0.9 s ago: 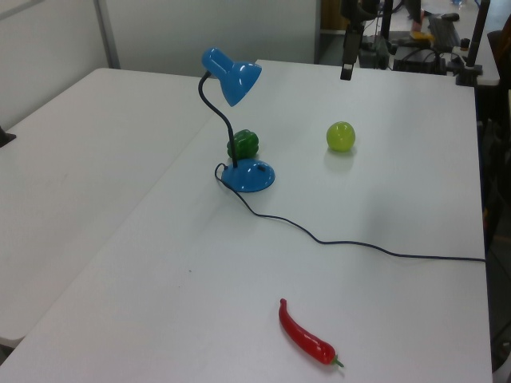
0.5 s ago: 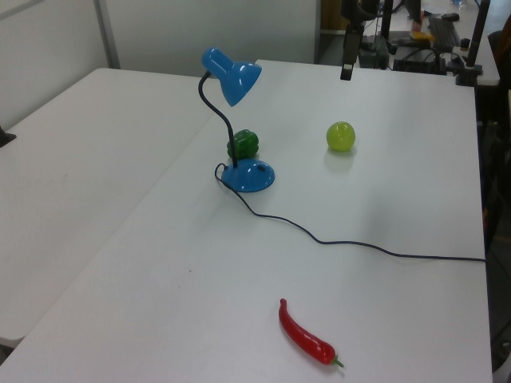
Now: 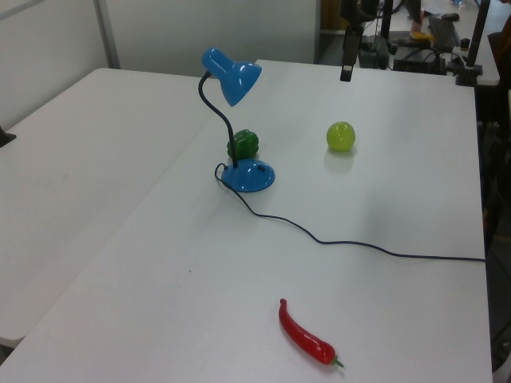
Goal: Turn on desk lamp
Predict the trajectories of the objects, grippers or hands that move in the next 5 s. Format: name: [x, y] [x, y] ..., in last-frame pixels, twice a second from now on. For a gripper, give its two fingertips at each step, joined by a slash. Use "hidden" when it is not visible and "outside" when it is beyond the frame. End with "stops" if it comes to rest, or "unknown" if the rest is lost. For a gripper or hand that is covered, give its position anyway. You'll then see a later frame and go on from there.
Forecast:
black robot gripper: [345, 81]/[347, 77] [345, 80]/[346, 77] [343, 85]/[344, 83] [332, 103]/[333, 101] [309, 123]/[310, 121] [286, 138]/[286, 136] [268, 152]/[268, 150] [260, 160]/[261, 158] [258, 164]/[259, 162] stops

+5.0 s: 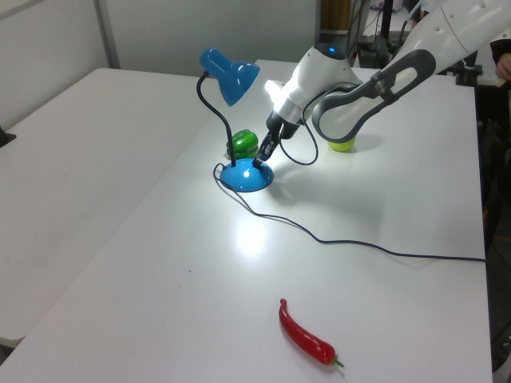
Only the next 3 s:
black robot gripper: [255, 166]/[256, 164] [256, 166]/[257, 164] [281, 157]/[282, 154] [314, 130]/[315, 128] [342, 101]/[343, 99] [351, 88]/[352, 85] [343, 86]/[344, 82]

